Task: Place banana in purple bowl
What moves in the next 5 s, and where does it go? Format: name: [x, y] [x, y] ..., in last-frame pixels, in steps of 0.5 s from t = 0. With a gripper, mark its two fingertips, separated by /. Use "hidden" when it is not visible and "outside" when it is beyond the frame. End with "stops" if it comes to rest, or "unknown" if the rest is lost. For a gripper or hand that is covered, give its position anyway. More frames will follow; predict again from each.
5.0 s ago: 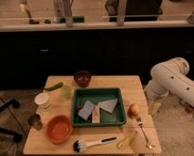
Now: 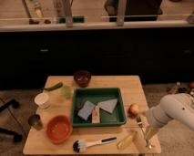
robot's right gripper: [146, 137]/[139, 113] [144, 141]/[138, 117] [142, 143]/[136, 120] [140, 145]/[133, 122] [138, 149]/[128, 126] [137, 151]/[125, 128] [137, 149]/[128, 130] [135, 144]/[131, 136] [134, 140]/[133, 137] [134, 139]/[133, 136] [132, 136]/[131, 133]

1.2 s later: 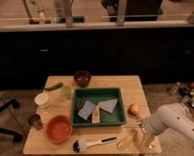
yellow banana: [127, 141] [127, 140] [127, 140] [127, 140] [126, 140] [126, 140] [126, 139] [126, 139] [125, 139] [123, 138] [121, 137]
robot's right gripper: [142, 144]/[137, 121] [139, 148]/[130, 124] [137, 150]/[126, 127] [137, 150]/[127, 129] [136, 148]/[128, 132] [135, 142]/[132, 138] [134, 139]/[133, 135] [133, 138]/[131, 135] [132, 136]/[131, 133] [129, 134]/[127, 129] [127, 132]/[125, 128]

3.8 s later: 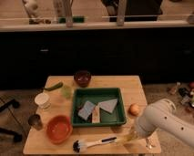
yellow banana: [125, 139] [124, 138] [122, 138] [120, 137] [119, 136] [117, 136] [115, 135] [114, 135] [112, 134] [110, 133] [109, 133]
robot's right gripper: [132, 136]/[131, 133] [130, 135]/[128, 130] [128, 133]/[126, 128] [124, 129]/[122, 125] [121, 126]/[120, 124] [117, 125]/[116, 124] [115, 125]/[114, 124] [113, 126]/[112, 125] [112, 126]/[111, 124] [112, 128]/[110, 126] [112, 129]/[110, 126]

